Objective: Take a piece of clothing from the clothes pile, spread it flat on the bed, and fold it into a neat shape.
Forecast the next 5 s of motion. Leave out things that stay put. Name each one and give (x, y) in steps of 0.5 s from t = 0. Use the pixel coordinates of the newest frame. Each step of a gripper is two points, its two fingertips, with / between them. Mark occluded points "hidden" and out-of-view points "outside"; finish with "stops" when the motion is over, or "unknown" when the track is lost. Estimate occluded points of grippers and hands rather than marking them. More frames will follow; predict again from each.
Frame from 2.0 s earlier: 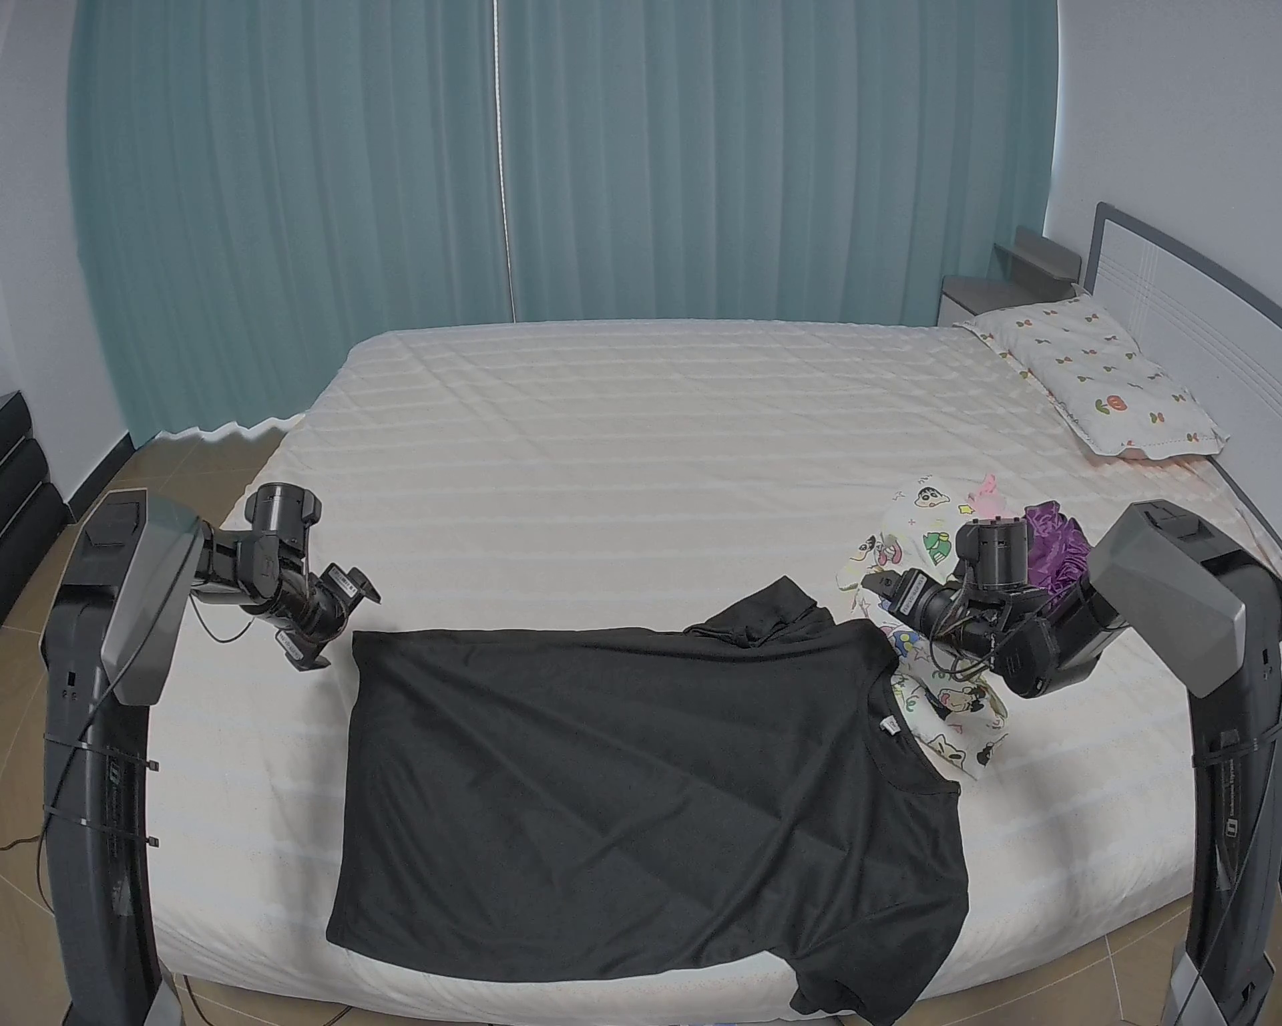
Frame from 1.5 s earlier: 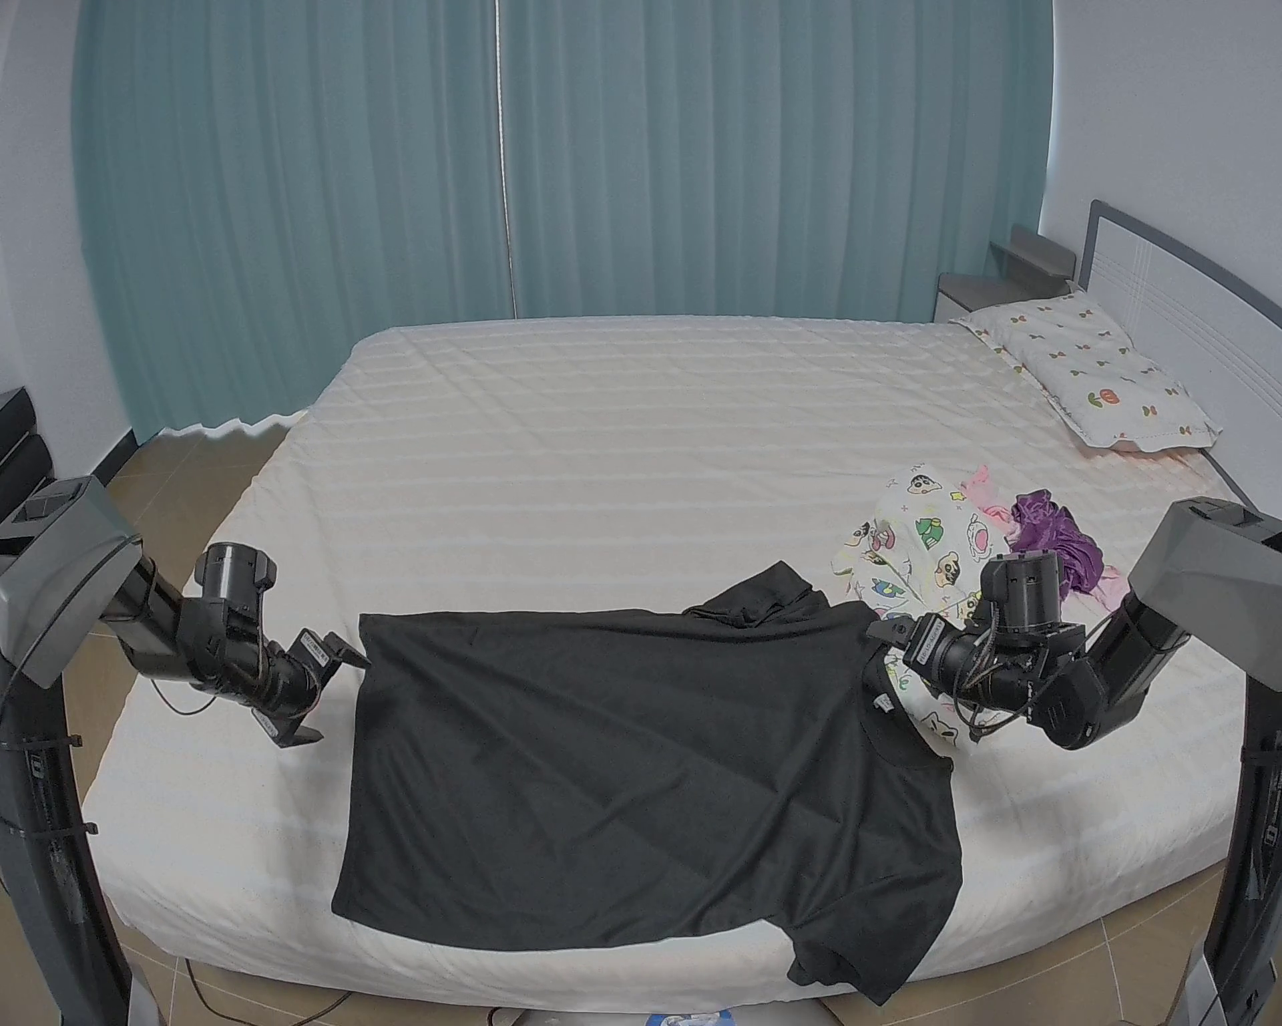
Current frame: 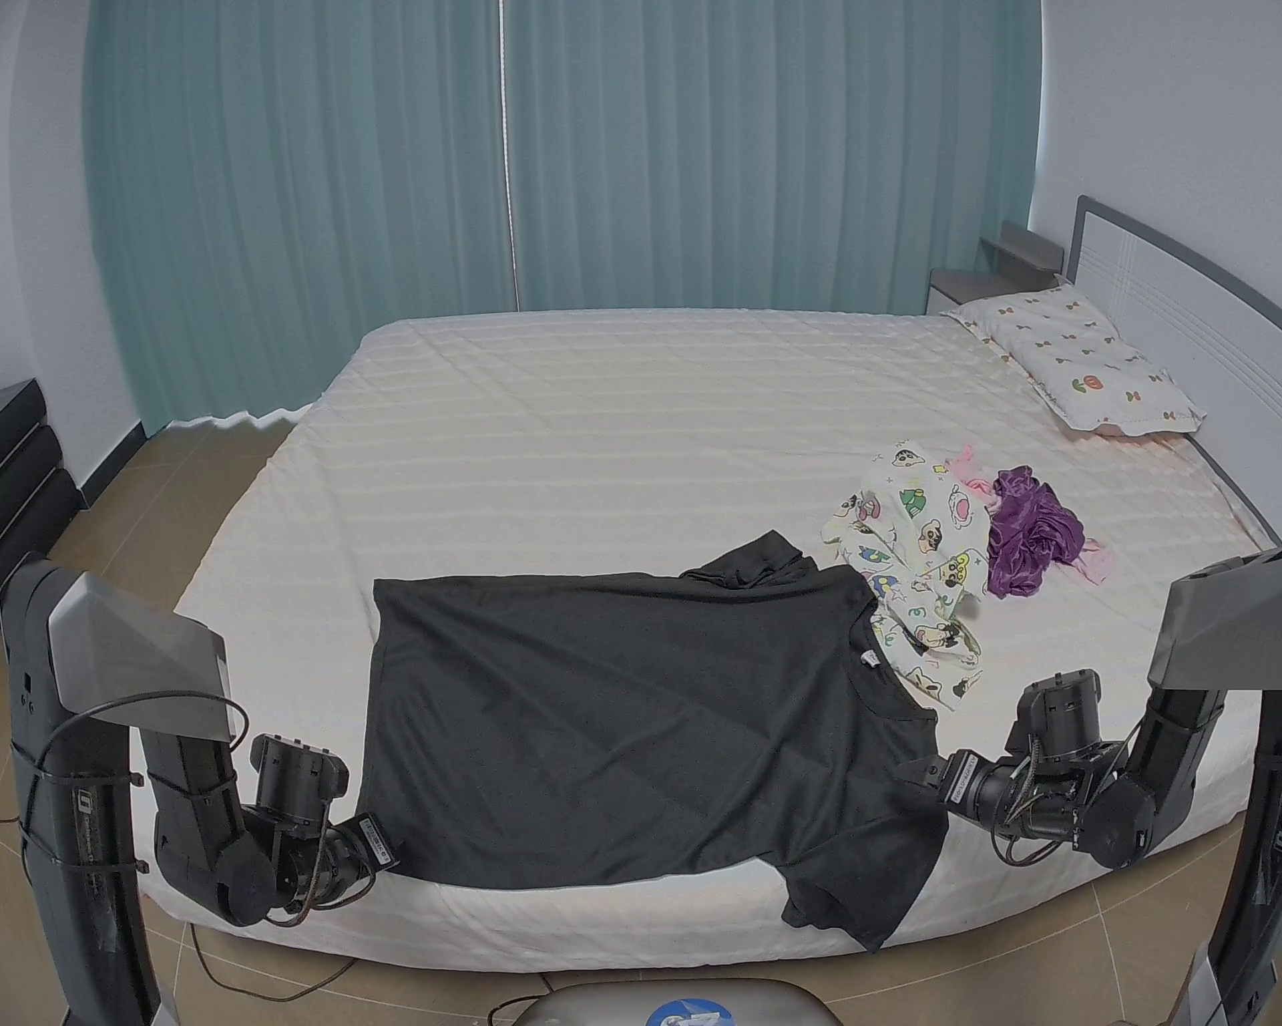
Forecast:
black T-shirt: (661, 725) (661, 725) (661, 727) (664, 735) (666, 742) (667, 745) (667, 745) (667, 745) (687, 743) (699, 769) (699, 800)
robot's left gripper: (359, 856)/(389, 843) (362, 863)/(366, 861) (357, 872)/(361, 871) (349, 877)/(353, 875) (341, 887)/(345, 886) (306, 889)/(384, 865) (300, 832)/(371, 795) (290, 808)/(354, 764) (288, 805)/(351, 760) (291, 807)/(353, 760) (298, 814)/(358, 766)
robot's right gripper: (901, 771)/(965, 804) (893, 799)/(962, 819) (885, 793)/(950, 809) (946, 823)/(951, 824) (954, 851)/(965, 851) (919, 792)/(990, 804) (909, 696)/(976, 726) (882, 673)/(949, 708) (879, 655)/(942, 699) (854, 593)/(908, 651) (794, 576)/(846, 636)

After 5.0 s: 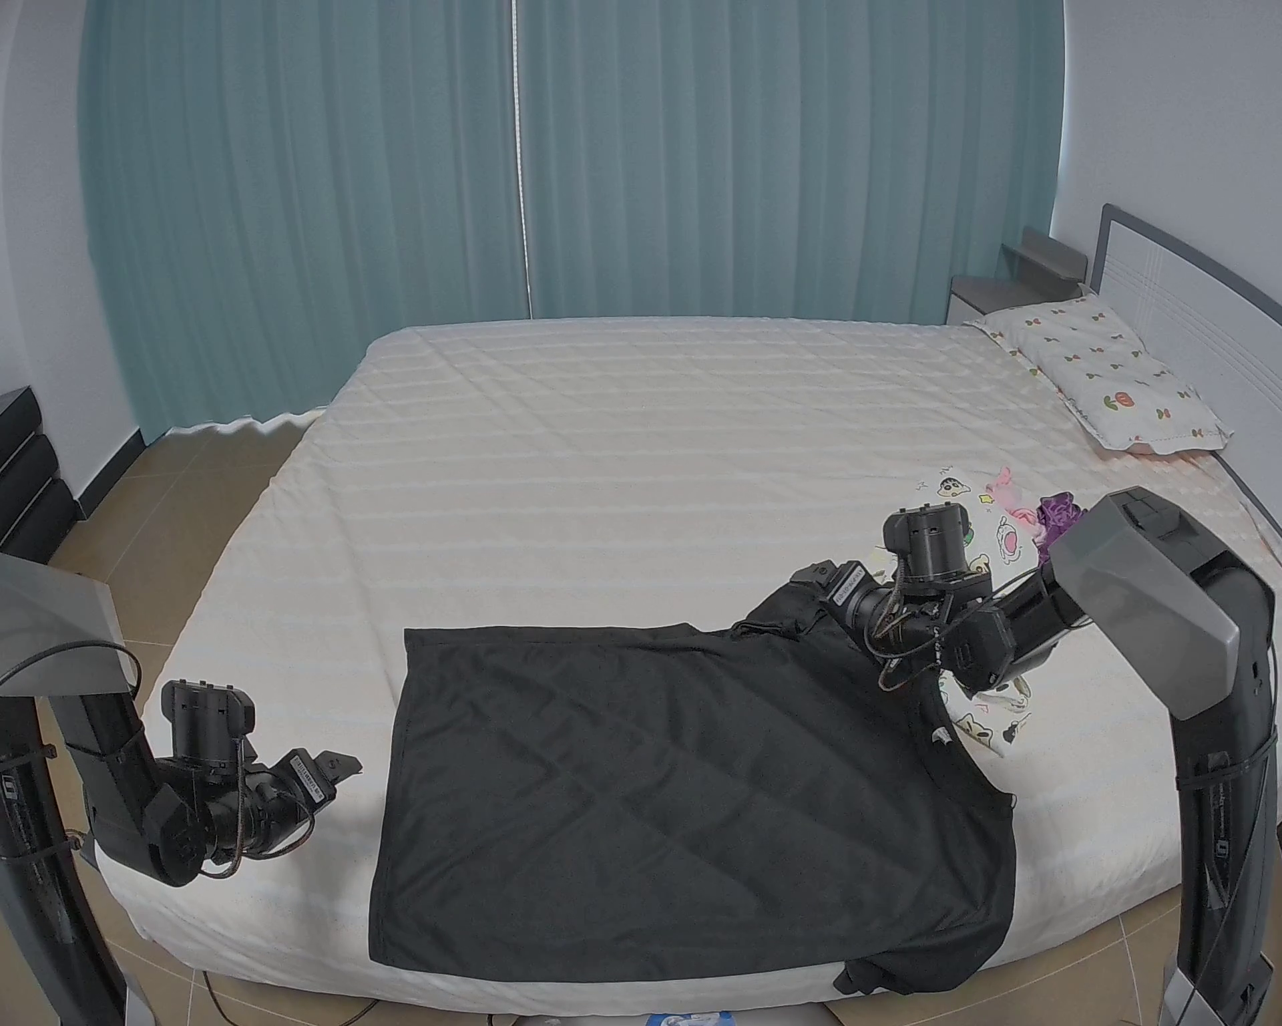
black T-shirt: (699, 800) (699, 800) (699, 800) (699, 800) (699, 800) (699, 782) (701, 757) (703, 732) stops
robot's left gripper: (298, 814)/(358, 766) (302, 824)/(362, 776) (303, 825)/(362, 776) (303, 825)/(362, 776) (306, 825)/(363, 773) (319, 841)/(377, 792) (340, 869)/(404, 827) (365, 892)/(445, 866) (382, 870)/(463, 848) (387, 862)/(466, 845) (415, 838)/(419, 836)
robot's right gripper: (794, 576)/(846, 636) (771, 590)/(824, 645) (760, 588)/(810, 642) (754, 519)/(794, 572) (754, 486)/(797, 537) (787, 559)/(838, 608) (851, 652)/(903, 699) (913, 708)/(957, 759) (919, 713)/(963, 765) (917, 709)/(961, 761) (923, 716)/(974, 755)

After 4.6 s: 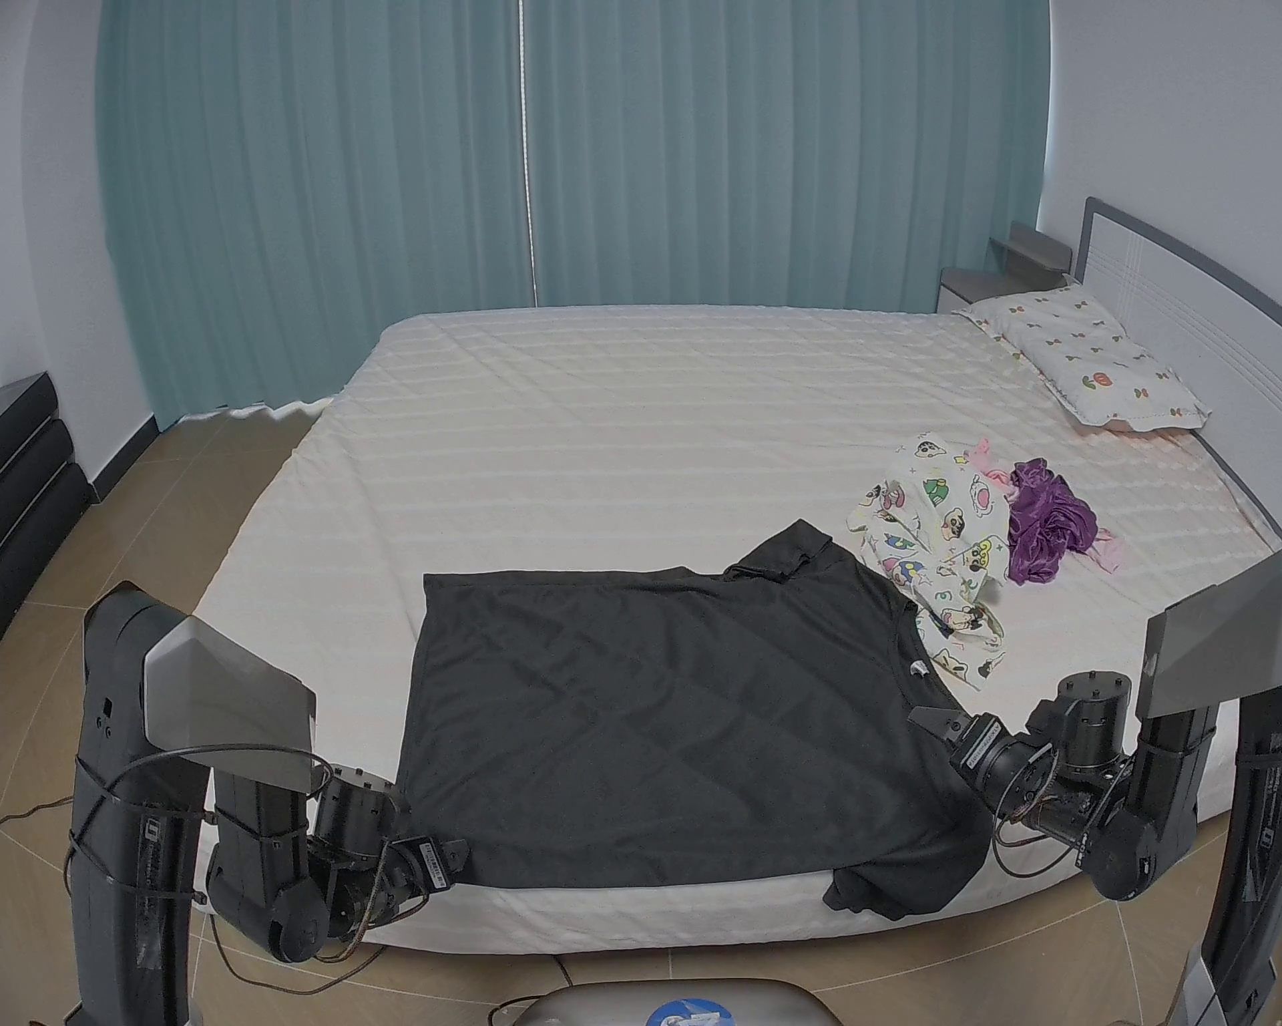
black T-shirt: (703, 725) (705, 724) (707, 723) (709, 720) (708, 714) (707, 707) (699, 697) stops
robot's left gripper: (396, 861)/(457, 847) (416, 832)/(420, 831) (422, 812)/(425, 810) (420, 803)/(423, 800) (419, 800)/(422, 797) (412, 790)/(415, 787) stops
robot's right gripper: (917, 711)/(962, 762) (926, 716)/(977, 752) (939, 718)/(988, 750) (945, 751)/(996, 775) (960, 758)/(973, 763) (963, 682)/(966, 683) (905, 624)/(947, 641) (942, 675)/(992, 704) (937, 800)/(992, 815) (911, 834)/(970, 838) (919, 837)/(958, 839)

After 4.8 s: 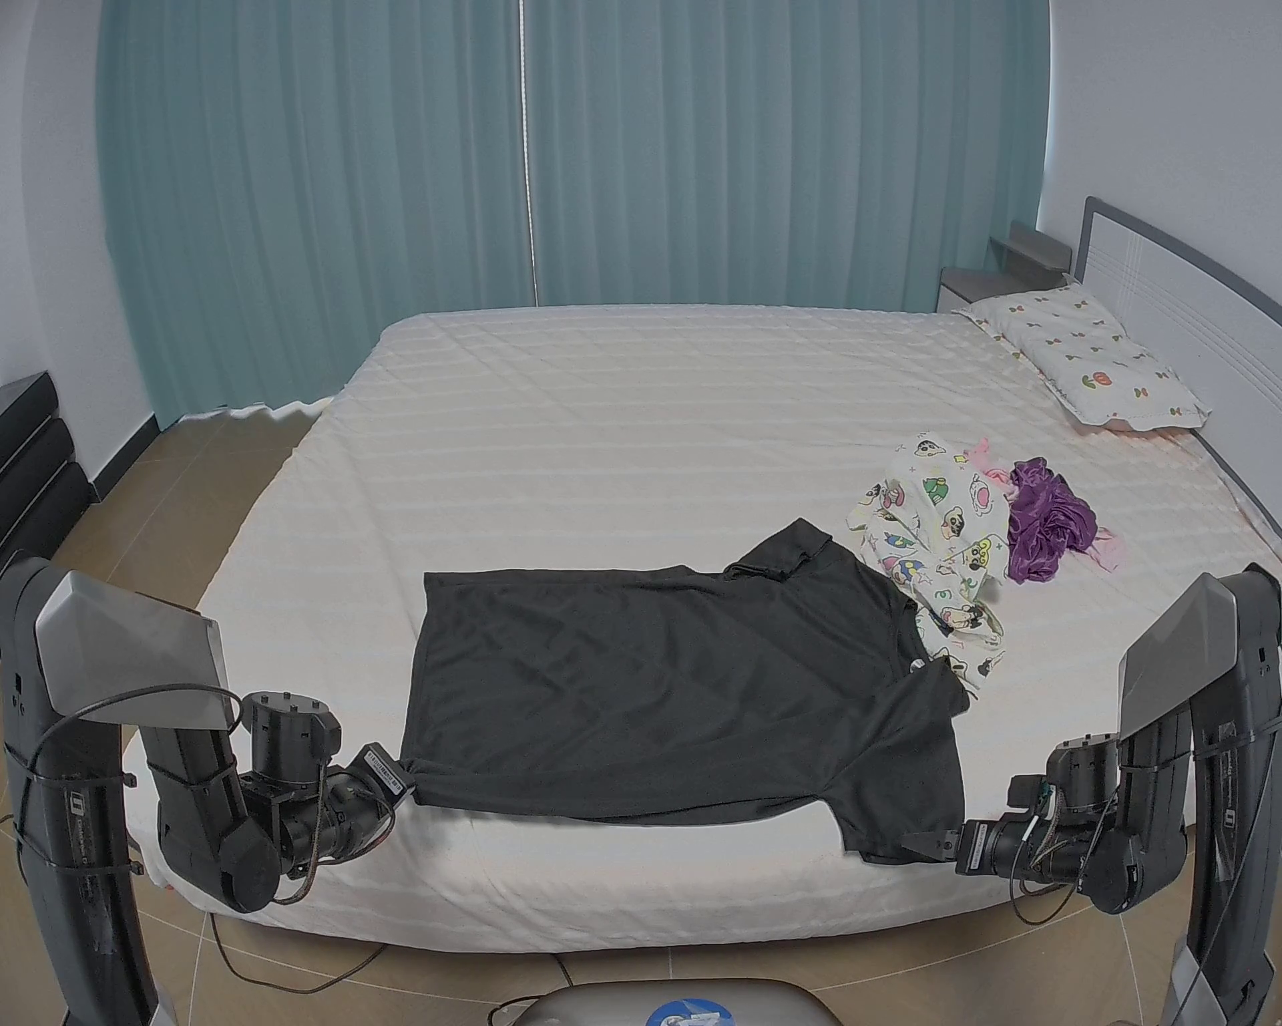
black T-shirt: (697, 693) (702, 699) (706, 705) (711, 711) (708, 717) (706, 722) stops
robot's left gripper: (408, 782)/(411, 779) (408, 783)/(411, 780) (402, 791)/(405, 788) (385, 799)/(389, 796) (393, 846)/(397, 845) (398, 866)/(405, 864) (381, 873)/(461, 858) (383, 870)/(464, 888) (394, 871)/(474, 890) (402, 866)/(473, 879) (414, 875)/(419, 875)
robot's right gripper: (908, 835)/(967, 839) (955, 849)/(958, 849) (989, 863)/(992, 864) (1007, 902)/(1010, 902) (1017, 911)/(1021, 911) (1024, 907)/(1028, 907) (1025, 896)/(1029, 897) (1025, 885)/(1028, 886) stops

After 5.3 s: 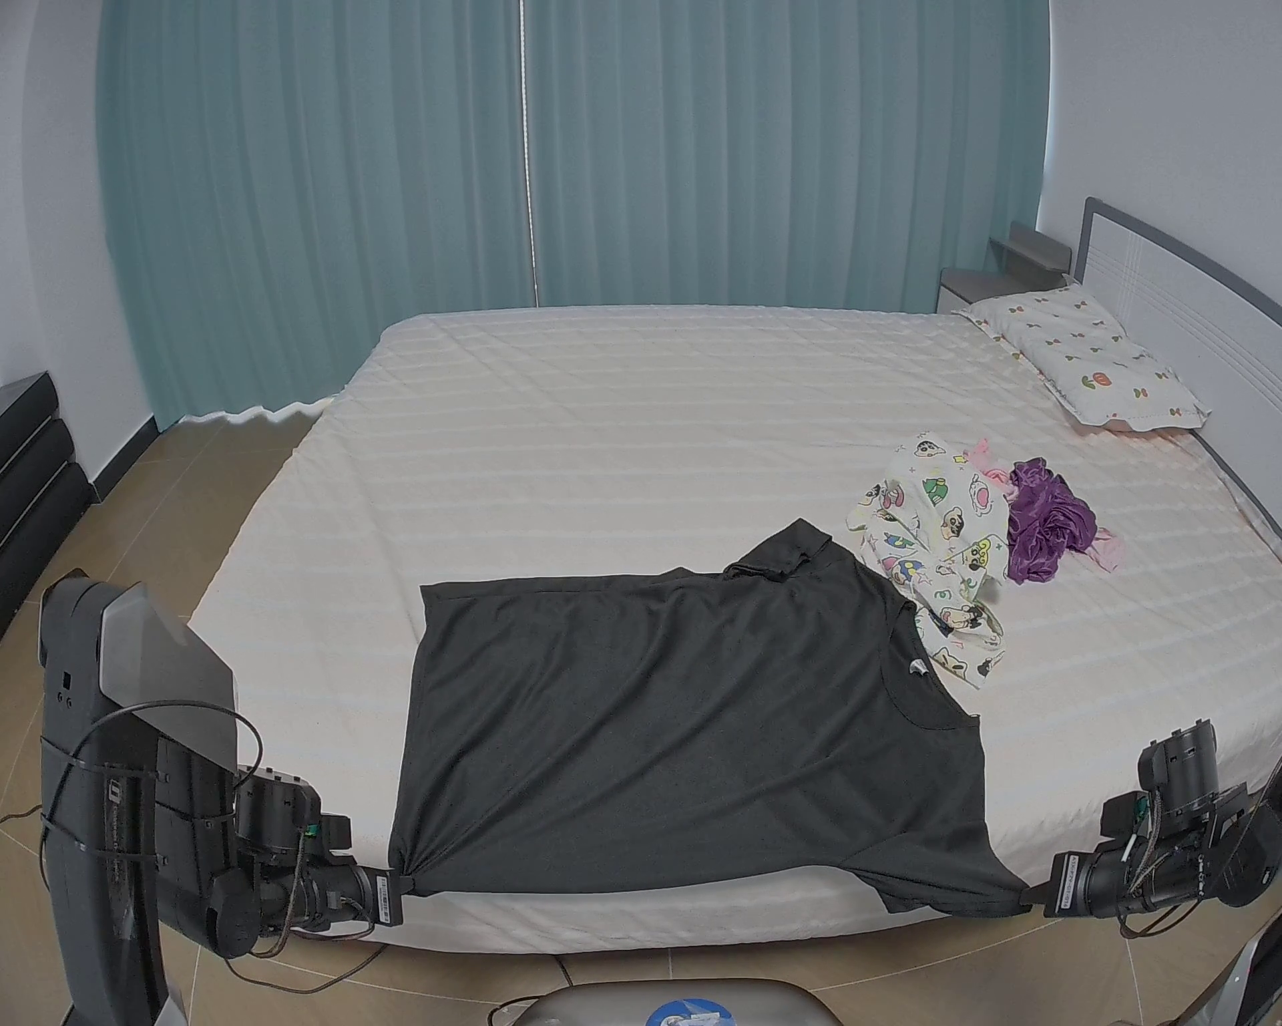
black T-shirt: (703, 727) (701, 751) (700, 774) (696, 766) (691, 737) (695, 723) (688, 717) stops
robot's left gripper: (402, 880)/(407, 881) (391, 905)/(396, 905) (376, 949)/(381, 950) (380, 909)/(385, 909) (377, 816)/(382, 814) (374, 780)/(379, 776) (388, 741)/(392, 738) (400, 727)/(404, 724) (403, 740)/(408, 736) (374, 773)/(439, 716) (370, 792)/(434, 731)
robot's right gripper: (1027, 896)/(1030, 896) (1035, 931)/(1039, 931) (1050, 950)/(1054, 949) (1051, 874)/(1055, 874) (1049, 732)/(1053, 733) (1041, 676)/(1045, 677) (1007, 640)/(1011, 642) (972, 639)/(976, 640) (965, 656)/(968, 658) (974, 702)/(977, 704) (950, 776)/(1004, 795)

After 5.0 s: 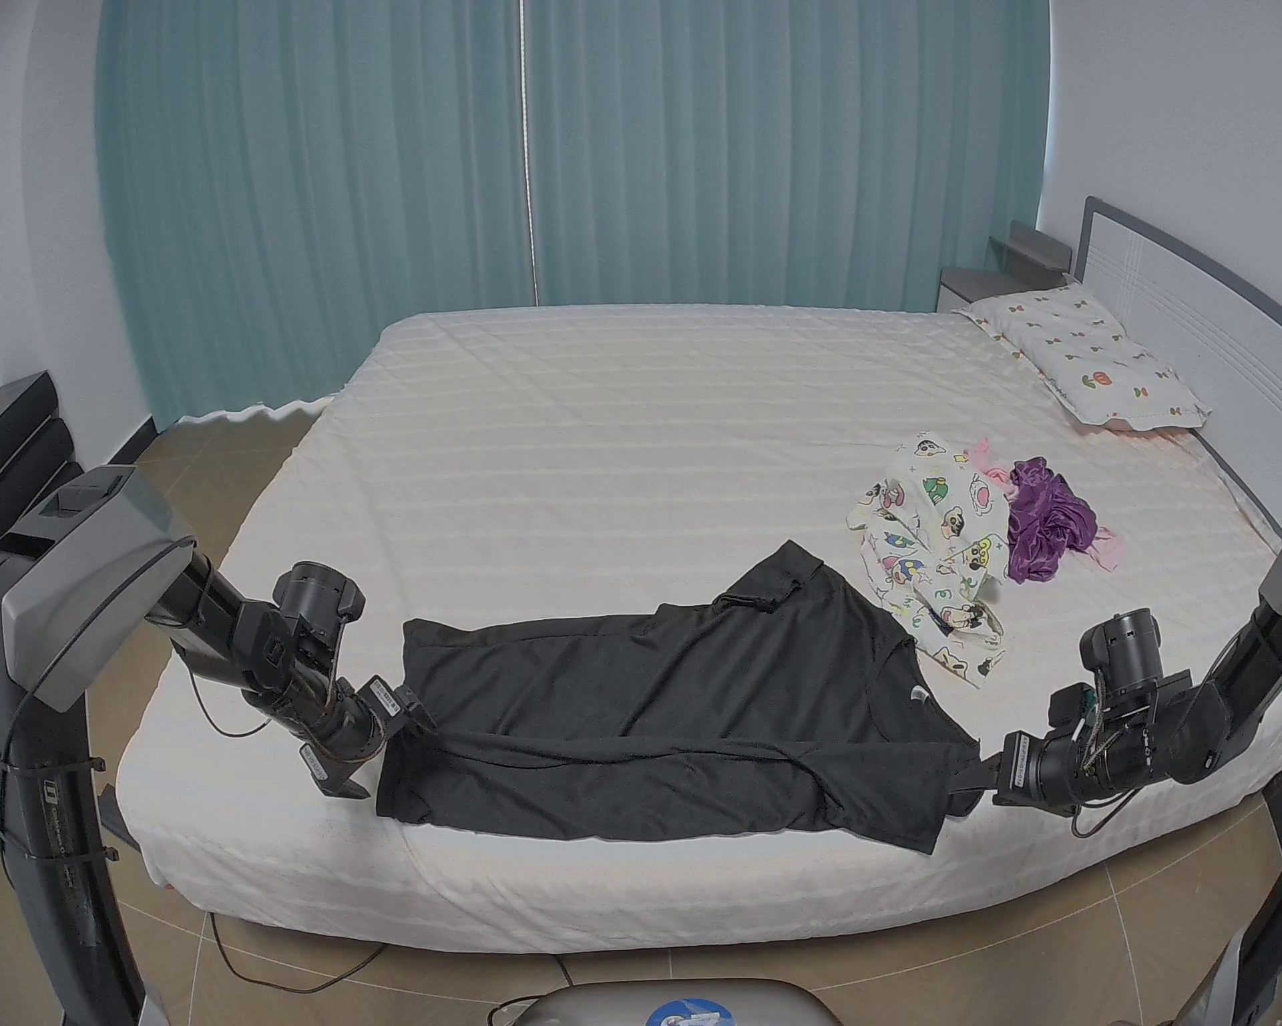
black T-shirt: (681, 721) (681, 721) (681, 721) (684, 755) (685, 772) stops
robot's left gripper: (370, 792)/(434, 731) (379, 788)/(440, 722) (382, 783)/(440, 712) (382, 788)/(440, 718) (375, 805)/(437, 740) (373, 803)/(435, 738) (373, 805)/(436, 741) (373, 801)/(438, 738) (383, 797)/(453, 742) (404, 789)/(432, 770) (396, 770)/(400, 767)
robot's right gripper: (950, 776)/(1004, 795) (950, 688)/(1004, 731) (937, 721)/(992, 761) (927, 744)/(983, 781) (915, 774)/(974, 796) (935, 798)/(947, 802) (954, 741)/(957, 743) stops

